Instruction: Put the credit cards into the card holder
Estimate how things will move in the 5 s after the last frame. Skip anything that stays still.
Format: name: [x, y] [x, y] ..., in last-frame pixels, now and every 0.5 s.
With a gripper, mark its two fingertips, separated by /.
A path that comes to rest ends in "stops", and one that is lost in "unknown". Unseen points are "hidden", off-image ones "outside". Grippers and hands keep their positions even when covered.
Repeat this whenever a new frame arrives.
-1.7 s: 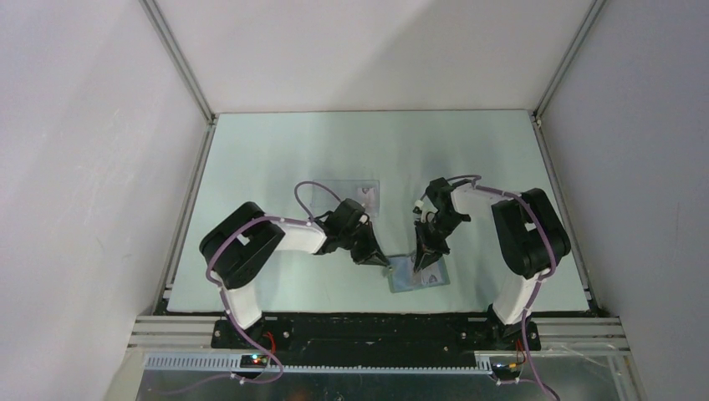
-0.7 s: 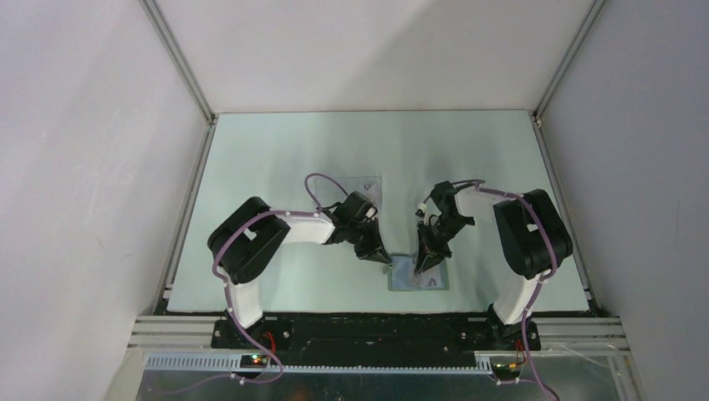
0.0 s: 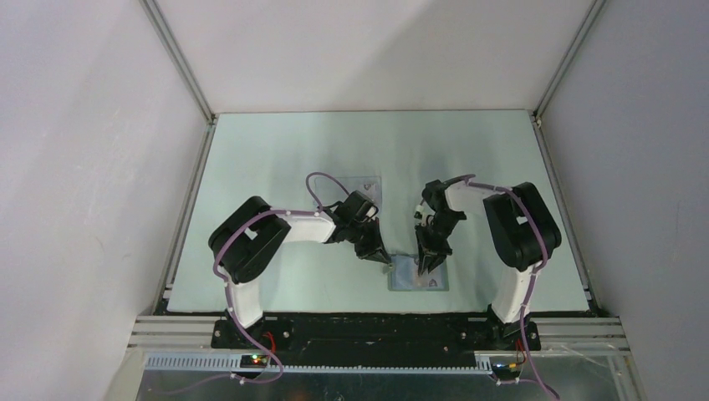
robot's right gripper: [421, 274]/[423, 275] [416, 270]/[427, 270] [419, 260]/[419, 260] [422, 262]/[422, 262] [420, 263]/[420, 263] [419, 265]/[419, 265] [419, 265]/[419, 265] stops

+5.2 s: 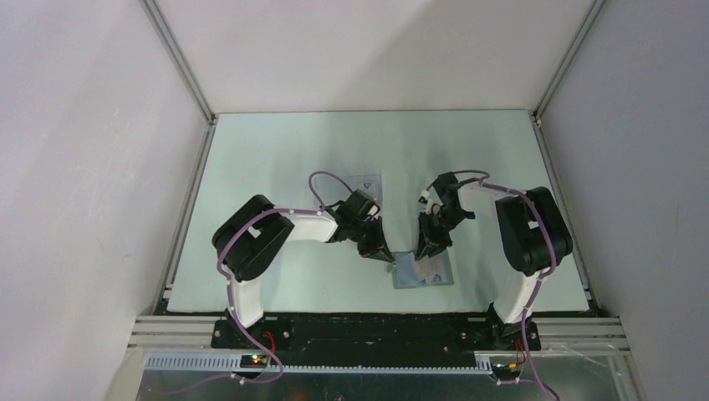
pale credit card: [422, 266] [427, 264] [432, 261] [432, 263] [431, 257] [417, 231] [413, 223] [410, 217] [410, 217] [418, 229] [435, 252]
robot's left gripper: [392, 259]/[392, 259] [393, 259]/[393, 259] [393, 259]/[393, 259] [388, 258]/[388, 258] [385, 238]/[393, 236] [399, 225]/[406, 223] [410, 215]/[410, 215] [409, 215]/[409, 215] [409, 215]/[409, 215] [403, 216]/[406, 212] [381, 249]/[394, 244]
robot's right gripper: [417, 259]/[420, 259] [411, 258]/[424, 259] [419, 253]/[432, 255] [428, 252]/[428, 252] [434, 248]/[434, 248] [416, 214]/[416, 214] [408, 200]/[410, 202] [418, 200]/[421, 205] [413, 214]/[413, 214] [416, 221]/[416, 221] [437, 253]/[437, 253]

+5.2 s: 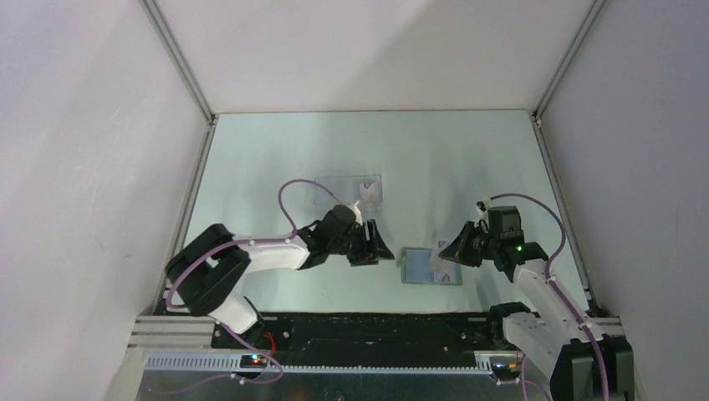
pale credit card: [440, 259] [440, 253] [433, 259] [428, 263] [426, 263] [425, 263] [425, 263] [425, 263] [425, 266] stops
robot's left gripper: [379, 260]/[393, 255] [383, 261]/[393, 259] [388, 262]/[393, 261] [394, 260]/[394, 260] [398, 256]/[398, 256] [401, 251]/[401, 251] [403, 249]/[403, 249] stops
robot's right gripper: [441, 254]/[441, 254] [441, 246]/[441, 246] [434, 253]/[434, 253] [428, 264]/[428, 264] [426, 264]/[426, 264] [427, 263]/[427, 263] [427, 260]/[427, 260] [426, 262]/[426, 262] [427, 267]/[427, 267] stops

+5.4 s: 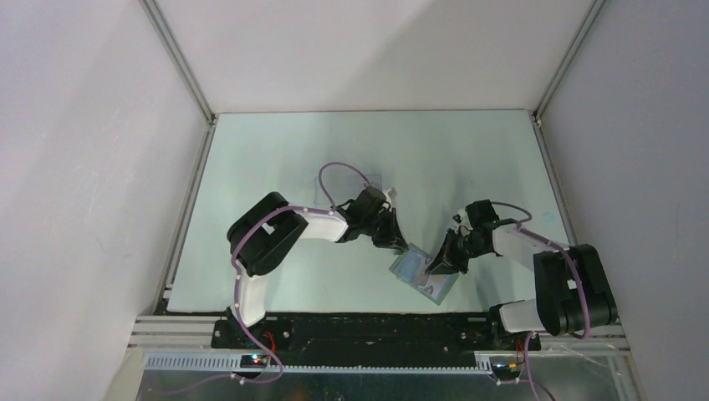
open card holder with blue sleeves: [423, 274] [422, 274] [418, 274] [412, 268] stops
pale credit card: [425, 271] [421, 273] [415, 271] [408, 266] [408, 262] [413, 263] [417, 265] stops
robot's left gripper: [407, 247]/[407, 247] [407, 247]/[407, 247] [400, 247]/[400, 247] [383, 253]/[383, 253] [382, 253]/[382, 253] [383, 253]/[383, 253] [384, 252]/[384, 252] [385, 251]/[385, 251] [385, 251]/[386, 251] [396, 251]/[400, 251] [403, 254]/[403, 254]
robot's right gripper: [427, 272]/[427, 272] [424, 274]/[424, 274] [415, 269]/[416, 270] [405, 262]/[408, 263] [409, 261]/[409, 261] [416, 262]/[416, 262] [420, 264]/[420, 264] stops

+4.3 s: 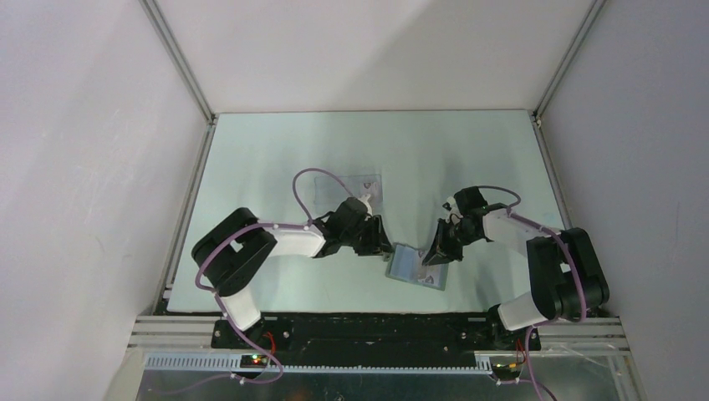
robot's left gripper: [385, 252]/[394, 250] [403, 253]/[406, 253] [398, 257]/[398, 257] [398, 254]/[398, 254] [398, 254]/[398, 254] [397, 254]/[397, 254] [393, 253]/[393, 253] [384, 254]/[384, 254] stops
robot's right gripper: [424, 264]/[424, 264] [421, 265]/[421, 265] [421, 264]/[421, 264] [426, 263]/[426, 263] [425, 264]/[425, 264] [420, 262]/[420, 262] [419, 268]/[419, 268] [417, 269]/[417, 269] [422, 259]/[422, 259] [426, 264]/[426, 264] [418, 277]/[418, 277]

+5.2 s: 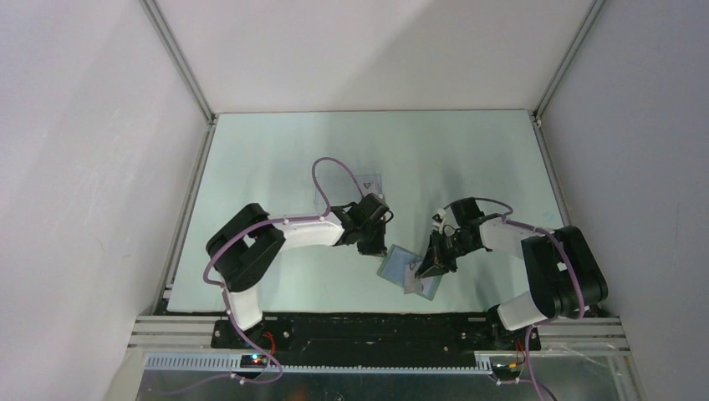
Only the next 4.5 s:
open card holder with blue sleeves: [411, 271] [411, 271] [411, 271] [411, 271] [411, 271] [411, 271] [411, 271] [411, 271] [409, 271] [395, 266]
pale credit card: [413, 278] [411, 271] [413, 268] [411, 268] [409, 271] [407, 271] [407, 270] [403, 268] [396, 265] [382, 261]
robot's left gripper: [385, 255]/[385, 255] [385, 255]/[385, 255] [385, 255]/[385, 255] [385, 255]/[385, 255] [385, 255]/[385, 255] [385, 255]/[385, 255] [385, 255]/[385, 255] [385, 254]/[385, 254] [385, 254]/[385, 254] [360, 251]/[369, 249]
robot's right gripper: [416, 276]/[416, 276] [414, 270]/[414, 270] [416, 264]/[416, 264] [411, 266]/[411, 266] [414, 270]/[414, 270] [409, 271]/[409, 271] [407, 266]/[418, 273] [406, 266]/[415, 272] [399, 266]/[404, 269] [404, 257]/[416, 262]

